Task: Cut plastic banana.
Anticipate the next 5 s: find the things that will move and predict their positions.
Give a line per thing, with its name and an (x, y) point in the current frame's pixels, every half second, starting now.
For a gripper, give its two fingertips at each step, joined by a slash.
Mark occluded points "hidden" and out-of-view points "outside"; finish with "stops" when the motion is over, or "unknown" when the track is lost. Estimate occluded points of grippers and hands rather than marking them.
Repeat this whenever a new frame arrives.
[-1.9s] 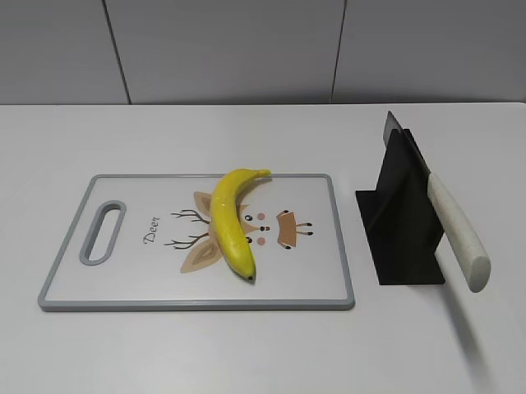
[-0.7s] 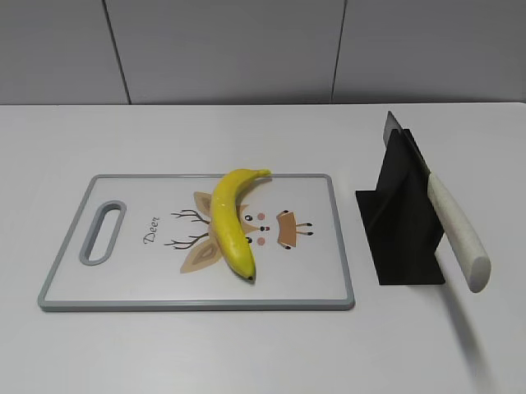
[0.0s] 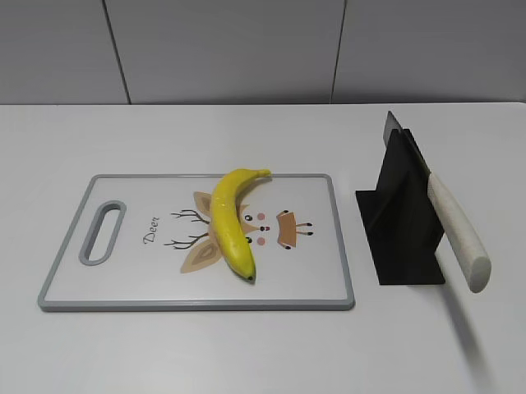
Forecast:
white-handled knife: (436, 192) (436, 192) (436, 192) (436, 192) (436, 192) (437, 187) (439, 182) (425, 154) (405, 113) (381, 108) (344, 119)
robot's right gripper: outside outside outside (438, 228)/(490, 223) (426, 264)/(475, 260) (444, 261)/(471, 259) (450, 258)/(469, 256) (440, 207)/(459, 206) (427, 134)/(443, 132) (423, 133)/(435, 127) (399, 136)/(406, 126)

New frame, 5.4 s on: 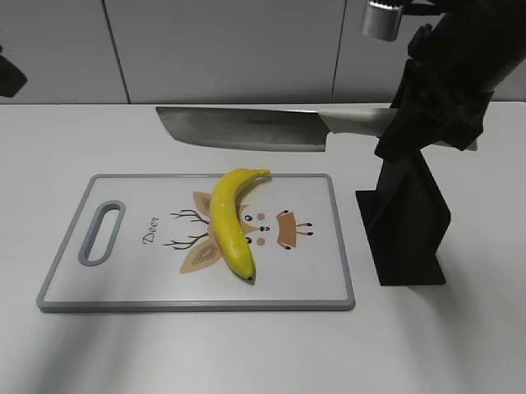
white-handled knife: (311, 128) (282, 134) (265, 134) (262, 147) (260, 163) (267, 190) (270, 194) (268, 175) (267, 141) (273, 128) (303, 119)
robot's left gripper: outside/(13, 91) (139, 100)/(139, 141) (172, 107)/(169, 145) (172, 135)/(172, 136) (180, 170)/(180, 172) (192, 201)/(192, 202) (197, 204)/(197, 205) (192, 191)/(192, 192) (184, 141)/(183, 142) (181, 125)/(181, 133) (172, 51)/(179, 102)
robot's right gripper: (383, 155)/(384, 143) (352, 160)/(352, 149) (333, 150)/(332, 139) (327, 146)/(326, 135) (323, 179)/(322, 169) (320, 212)/(320, 203) (323, 220)/(323, 211) (322, 206)/(322, 196) (327, 157)/(327, 146) (332, 147)/(332, 136) (357, 144)/(359, 135)

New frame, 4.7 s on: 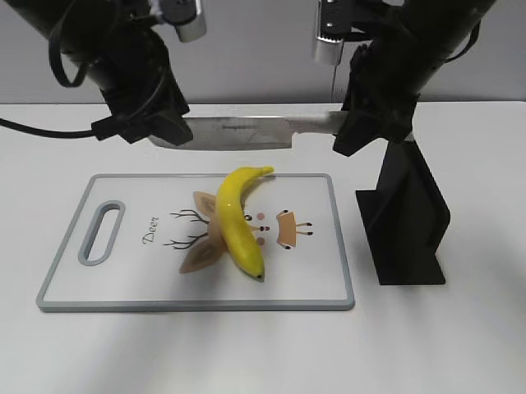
white-handled knife: (277, 130) (318, 109) (366, 62) (417, 83) (452, 137) (467, 133) (464, 145) (459, 160) (458, 167) (459, 167) (455, 166)
robot's left gripper: (185, 110)/(184, 142) (137, 16)/(156, 66) outside/(40, 23) outside outside outside stops
robot's right gripper: (339, 150)/(339, 140) (374, 131)/(378, 121) (400, 96)/(411, 89) (441, 126)/(457, 123) (473, 187)/(492, 186) (481, 179)/(501, 180) (472, 185)/(491, 186) (465, 218)/(484, 219) (450, 215)/(468, 216) (467, 214)/(486, 215) (461, 212)/(480, 213)

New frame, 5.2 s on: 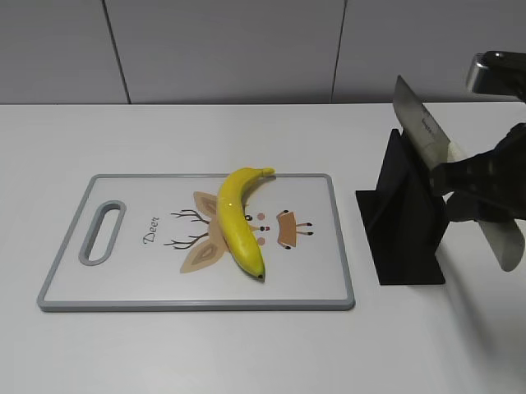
white-handled knife: (454, 166) (447, 167) (452, 161) (457, 157) (453, 166) (445, 179) (437, 188) stops
robot's right gripper: (457, 213)/(476, 214) (454, 216)/(473, 216) (454, 215)/(473, 216) (460, 202)/(480, 204) (452, 213)/(470, 214) (450, 230)/(468, 230) (440, 233)/(458, 234) (435, 234)/(453, 235) (409, 216)/(458, 218) (467, 161)/outside outside

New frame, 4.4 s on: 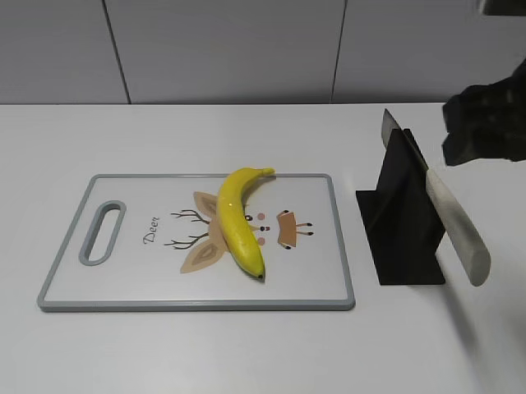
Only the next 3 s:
robot's right gripper: (453, 157)/(512, 155) outside outside (376, 197)/outside outside stops

